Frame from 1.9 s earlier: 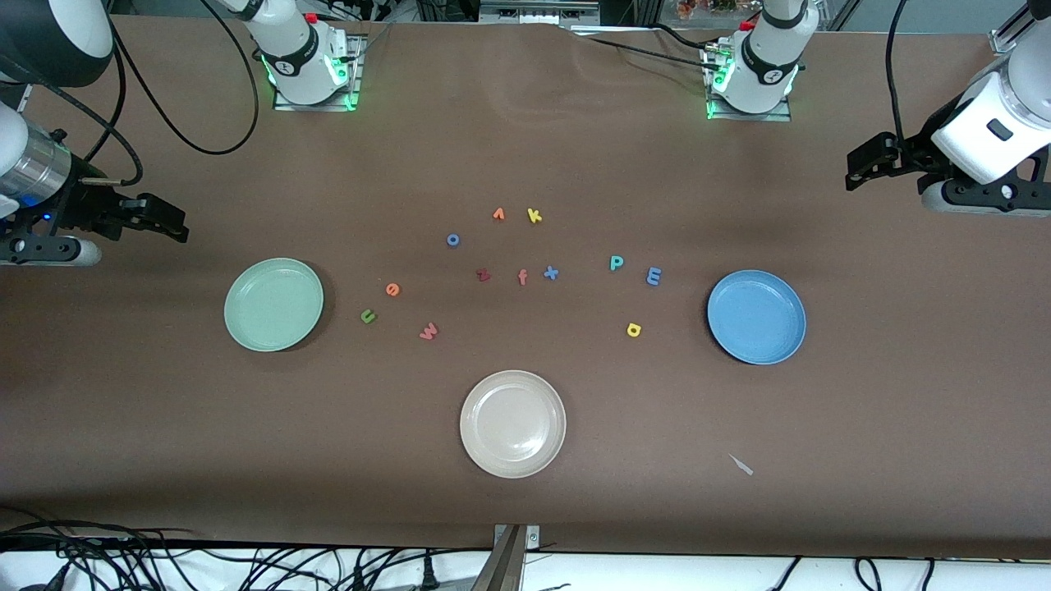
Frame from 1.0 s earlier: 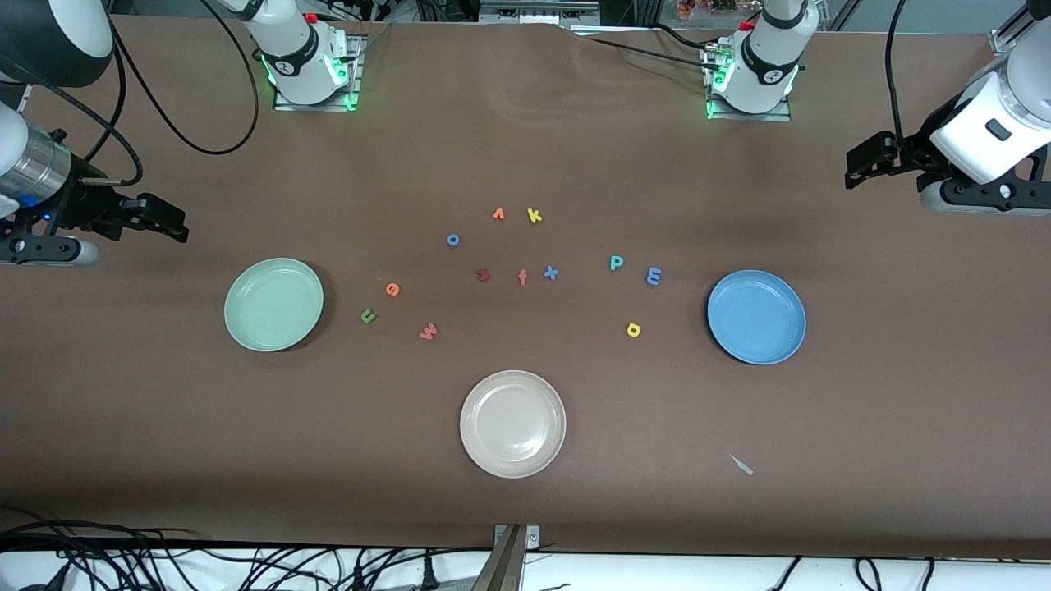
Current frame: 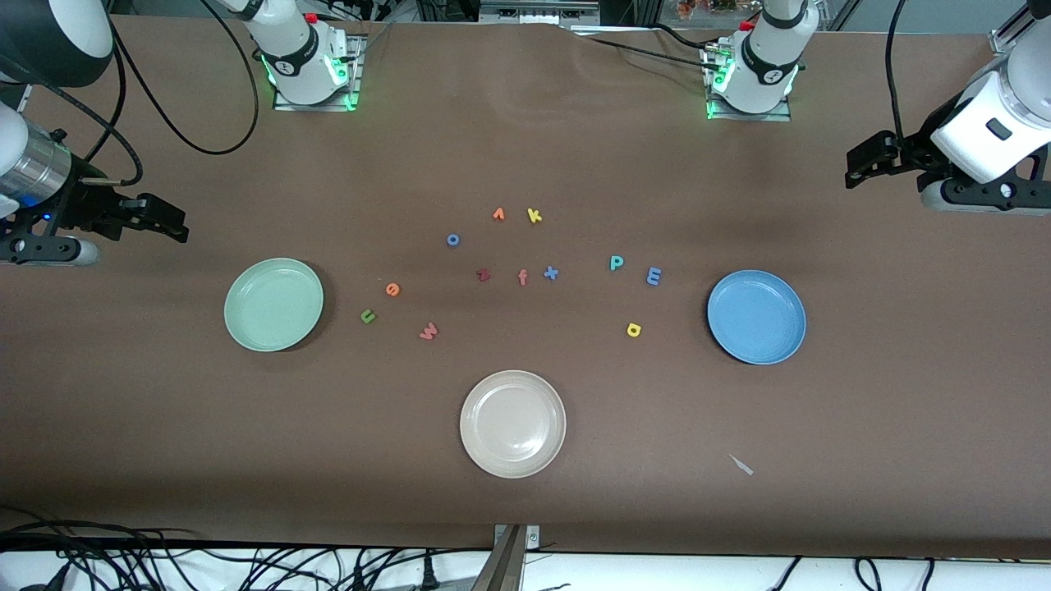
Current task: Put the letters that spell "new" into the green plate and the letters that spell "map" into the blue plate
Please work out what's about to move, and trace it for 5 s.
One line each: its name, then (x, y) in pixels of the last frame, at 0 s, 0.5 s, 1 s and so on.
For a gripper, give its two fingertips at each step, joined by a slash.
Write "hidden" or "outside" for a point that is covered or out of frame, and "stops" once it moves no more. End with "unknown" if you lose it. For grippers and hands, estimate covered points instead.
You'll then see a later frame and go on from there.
robot's left gripper: (850, 181)/(915, 184) (850, 181)/(915, 184) (850, 181)/(915, 184) (801, 186)/(863, 194) (703, 257)/(754, 269) (613, 279)/(659, 295) (623, 315)/(667, 330) (619, 322)/(654, 335) (622, 325)/(645, 334) (651, 321)/(663, 325) (728, 308)/(741, 313)
robot's right gripper: (123, 235)/(183, 237) (123, 235)/(183, 237) (123, 235)/(183, 237) (123, 235)/(183, 237) (128, 235)/(188, 236) (165, 243)/(224, 241) (237, 239)/(292, 244) (317, 240)/(362, 251) (356, 253)/(394, 270) (379, 269)/(411, 287) (378, 273)/(409, 291)

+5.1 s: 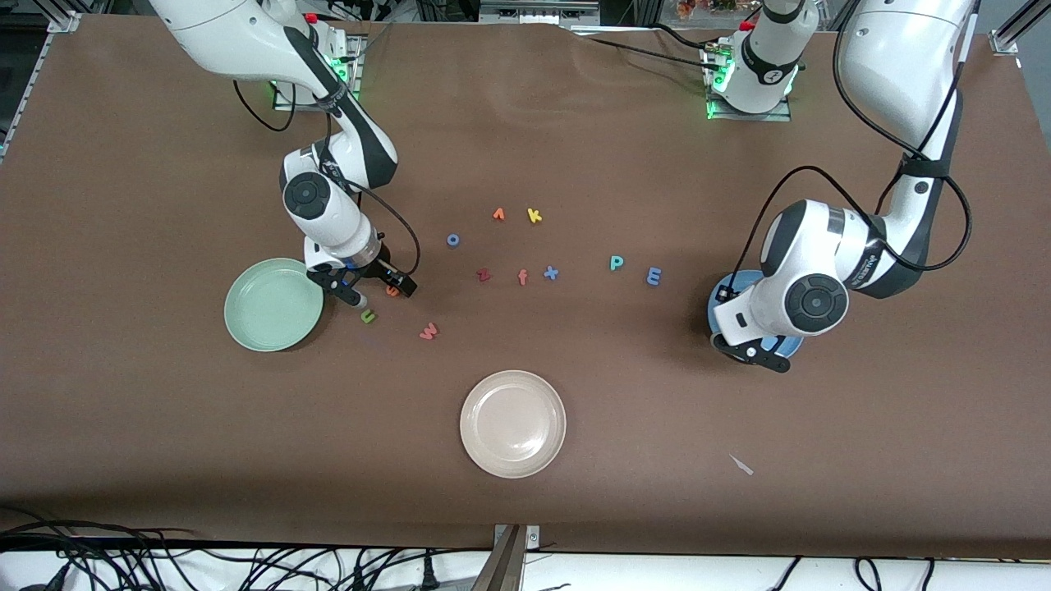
orange letter e: (392, 289) (392, 289) (392, 289) hidden hidden hidden hidden hidden (296, 310) hidden hidden
robot's left gripper: (736, 303)/(749, 308) (747, 297)/(760, 302) (744, 296)/(777, 310) (704, 291)/(748, 306) (664, 285)/(709, 284) (643, 292)/(683, 278) (641, 286)/(679, 270) (635, 277)/(675, 269) (636, 264)/(674, 264) (643, 267)/(667, 269) (646, 269)/(657, 271)
robot's right gripper: (379, 274)/(408, 292) (382, 278)/(405, 292) (386, 283)/(401, 292) (388, 286)/(398, 291) (374, 290)/(385, 296) (317, 297)/(329, 301) (285, 299)/(298, 301) (268, 299)/(298, 305) (296, 297)/(335, 311) (333, 304)/(366, 326) (355, 303)/(384, 329)

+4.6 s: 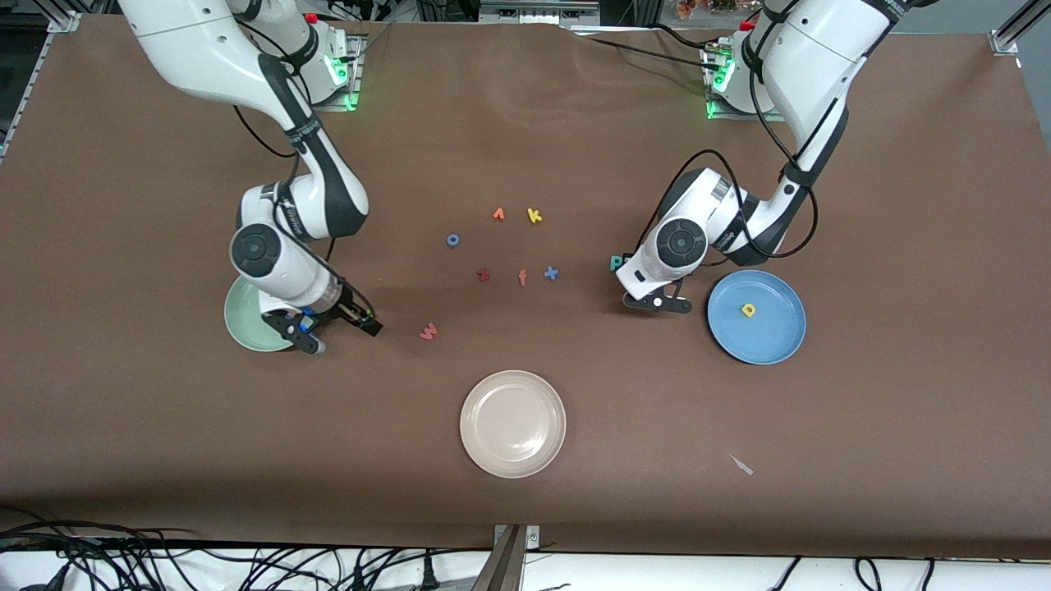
robot's left gripper: (644, 267)/(661, 269) (648, 270)/(660, 272) (708, 285)/(721, 289) (729, 293)/(750, 301) (658, 270)/(702, 277) (607, 259)/(649, 262) (603, 254)/(635, 257) (612, 258)/(624, 259) (662, 261)/(675, 264) (756, 288)/(770, 293) (754, 286)/(797, 303)
robot's right gripper: (343, 304)/(375, 328) (355, 303)/(384, 329) (355, 305)/(381, 328) (362, 309)/(378, 324) (366, 314)/(374, 321) (350, 308)/(360, 315) (275, 300)/(287, 303) (269, 291)/(284, 294) (264, 295)/(304, 307) (338, 303)/(373, 325) (393, 309)/(423, 337)

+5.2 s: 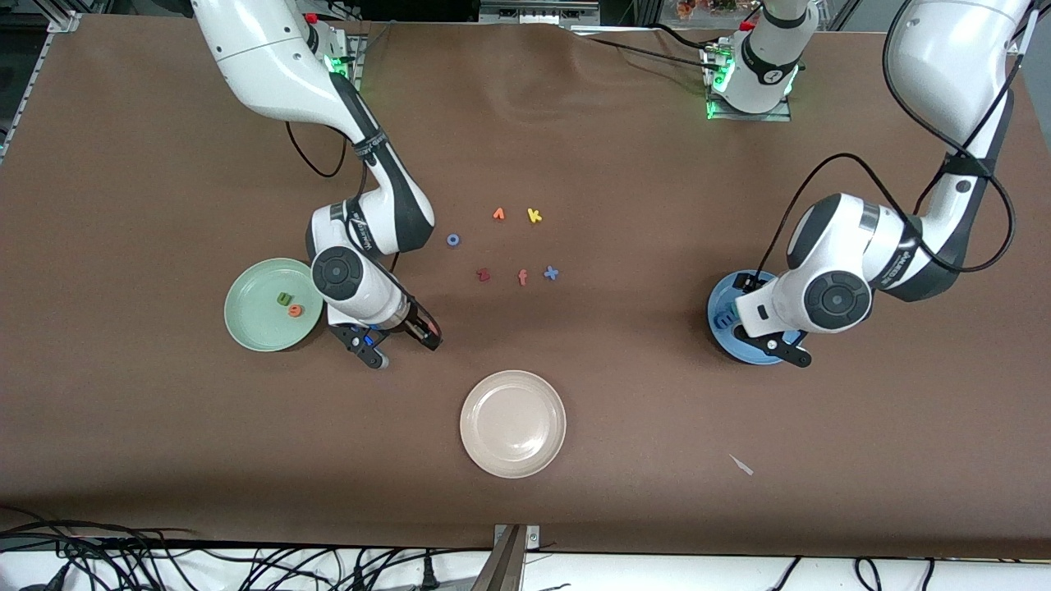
red letter w: (429, 332) hidden hidden hidden hidden hidden (256, 297) stops
robot's left gripper: (750, 286)/(795, 305) (767, 264)/(821, 284) (824, 251)/(889, 264) (847, 210)/(912, 218) (844, 193)/(909, 201) (845, 198)/(909, 205) stops
robot's right gripper: (401, 312)/(431, 339) (413, 314)/(442, 338) (418, 320)/(438, 336) (425, 328)/(434, 335) (402, 331)/(413, 338) (315, 309)/(327, 313) (249, 292)/(262, 294) (239, 280)/(283, 287) (224, 247)/(278, 254) (209, 240)/(267, 244) (126, 223)/(188, 228)

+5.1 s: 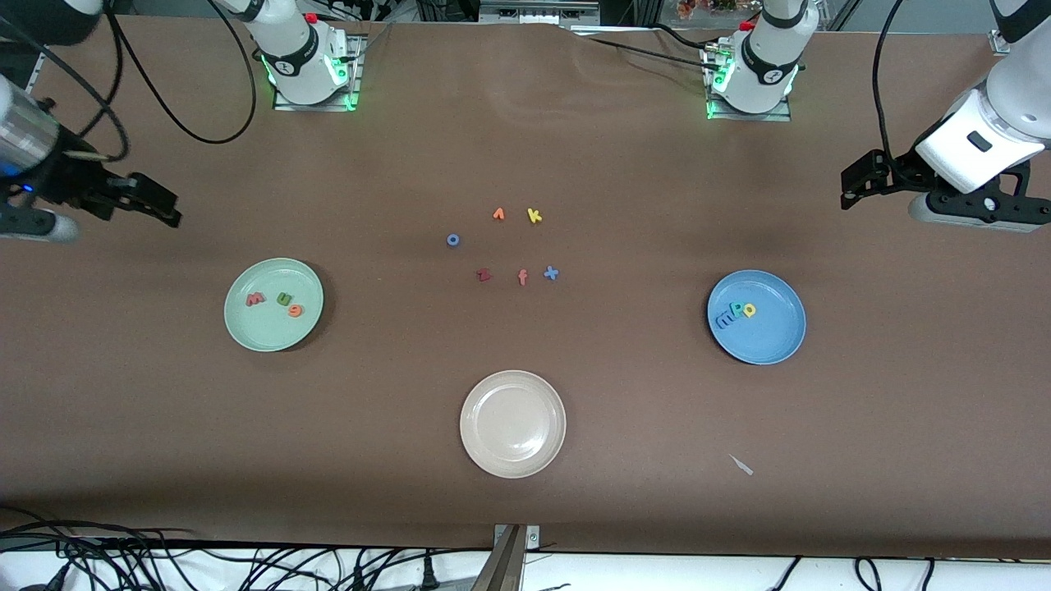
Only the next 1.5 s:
robot's right gripper: (116, 216)/(176, 222) (99, 194)/(156, 204) (109, 196)/(166, 205) (109, 196)/(166, 205)

